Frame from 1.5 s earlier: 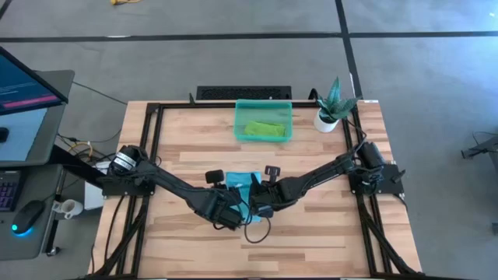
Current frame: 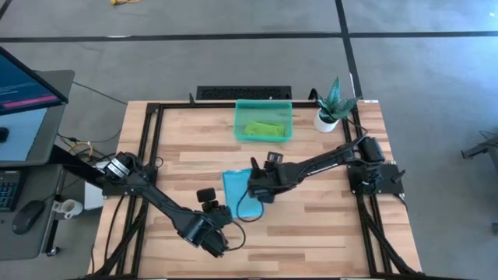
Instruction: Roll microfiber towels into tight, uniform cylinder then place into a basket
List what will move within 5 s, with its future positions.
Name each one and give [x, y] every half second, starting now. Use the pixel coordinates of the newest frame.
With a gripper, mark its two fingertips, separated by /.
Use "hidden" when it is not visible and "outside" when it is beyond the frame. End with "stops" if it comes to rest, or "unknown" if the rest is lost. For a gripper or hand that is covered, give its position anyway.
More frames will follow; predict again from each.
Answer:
robot's left gripper: [220, 206]/[221, 212] [235, 203]/[236, 209] [238, 205]/[239, 211] [236, 204]/[238, 211] [236, 205]/[238, 211] [243, 209]/[244, 215] [237, 208]/[239, 214] [232, 214]/[233, 220] [239, 208]/[240, 214] [236, 206]/[238, 211] [234, 209]/[235, 214]
robot's right gripper: [263, 179]/[265, 168] [278, 194]/[281, 184] [259, 213]/[260, 204] [251, 210]/[251, 209] [256, 210]/[256, 210] stops

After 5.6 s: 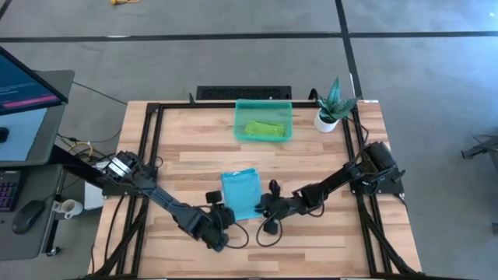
robot's left gripper: [230, 210]/[231, 215] [223, 214]/[224, 220] [225, 213]/[226, 219] [226, 211]/[228, 220] [230, 212]/[232, 222] [231, 213]/[232, 223] [230, 215]/[232, 225] [236, 219]/[237, 230] [232, 218]/[232, 227] [214, 203]/[214, 213] [210, 193]/[212, 202]
robot's right gripper: [254, 211]/[255, 207] [270, 210]/[270, 206] [269, 222]/[268, 218] [261, 221]/[261, 215] [258, 222]/[257, 210] [260, 227]/[258, 214] [275, 208]/[274, 196] [292, 201]/[292, 189] [290, 201]/[291, 189] [294, 195]/[295, 184] [293, 190]/[295, 179]

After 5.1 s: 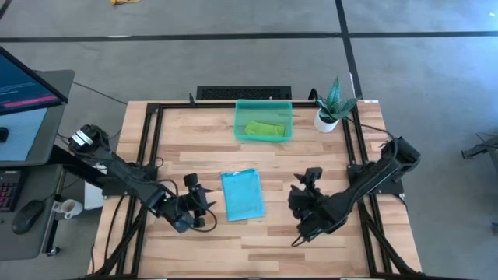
blue microfiber towel: [242, 194] [242, 194] [242, 194] [242, 194] [242, 194] [242, 194] [241, 194] [242, 194] [242, 194] [242, 196] [244, 204]
robot's left gripper: [213, 192]/[215, 202] [234, 194]/[234, 205] [231, 212]/[229, 223] [236, 215]/[235, 225] [235, 214]/[235, 223] [234, 211]/[233, 220] [231, 210]/[231, 219] [234, 210]/[234, 220] [233, 212]/[233, 222] [232, 209]/[232, 219] [232, 212]/[232, 216]
robot's right gripper: [292, 186]/[295, 174] [291, 185]/[295, 172] [284, 209]/[286, 195] [281, 218]/[281, 204] [266, 223]/[266, 209] [258, 223]/[257, 210] [257, 216]/[257, 203] [257, 216]/[258, 205] [258, 214]/[258, 209] stops

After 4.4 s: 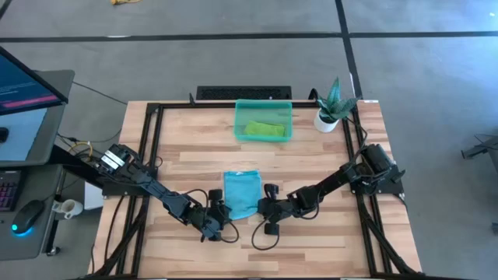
blue microfiber towel: [242, 194] [244, 203] [246, 211] [246, 218] [249, 215] [250, 211] [251, 209] [246, 205] [241, 202] [237, 200] [237, 199]
robot's left gripper: [232, 210]/[231, 220] [231, 209]/[231, 215] [233, 226]/[233, 228] [229, 233]/[229, 235] [232, 231]/[232, 232] [237, 224]/[238, 225] [237, 224]/[237, 225] [237, 224]/[237, 225] [236, 225]/[237, 226] [235, 221]/[236, 223] [231, 220]/[233, 227]
robot's right gripper: [258, 213]/[258, 210] [258, 215]/[258, 211] [261, 226]/[261, 222] [264, 243]/[263, 239] [268, 241]/[267, 237] [262, 245]/[261, 241] [258, 238]/[258, 234] [256, 228]/[257, 224] [254, 215]/[255, 211] [250, 210]/[252, 207] [250, 210]/[251, 207]

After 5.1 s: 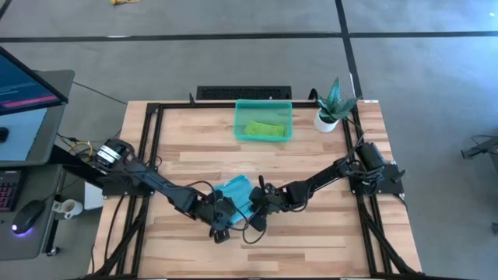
robot's left gripper: [231, 218]/[233, 226] [243, 227]/[243, 236] [237, 215]/[239, 223] [230, 214]/[232, 221] [232, 214]/[234, 223] [226, 208]/[228, 216] stops
robot's right gripper: [250, 210]/[251, 207] [250, 210]/[252, 207] [250, 211]/[252, 208] [250, 211]/[251, 208] [250, 211]/[252, 208] [250, 212]/[252, 209] [250, 213]/[252, 210] [251, 212]/[253, 205] [260, 210]/[261, 202] [260, 225]/[256, 217] [256, 211]/[253, 201]

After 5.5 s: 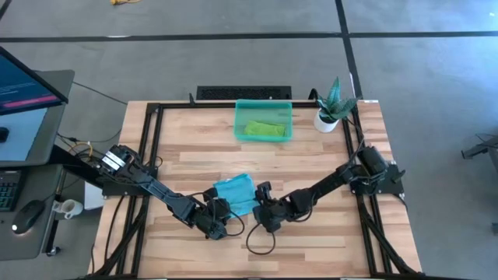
robot's left gripper: [225, 209]/[227, 217] [225, 209]/[227, 217] [225, 209]/[227, 217] [225, 209]/[227, 217] [227, 210]/[228, 219] [225, 209]/[226, 217] [229, 212]/[229, 220] [226, 204]/[226, 211] [223, 208]/[223, 208] [220, 227]/[221, 227] [218, 217]/[218, 217]
robot's right gripper: [256, 209]/[254, 198] [260, 208]/[257, 195] [257, 217]/[254, 205] [254, 212]/[252, 199] [255, 209]/[254, 199] [255, 206]/[255, 203] [254, 206]/[254, 204] [254, 208]/[254, 205] [255, 219]/[255, 216] [255, 231]/[255, 229] [251, 216]/[251, 214]

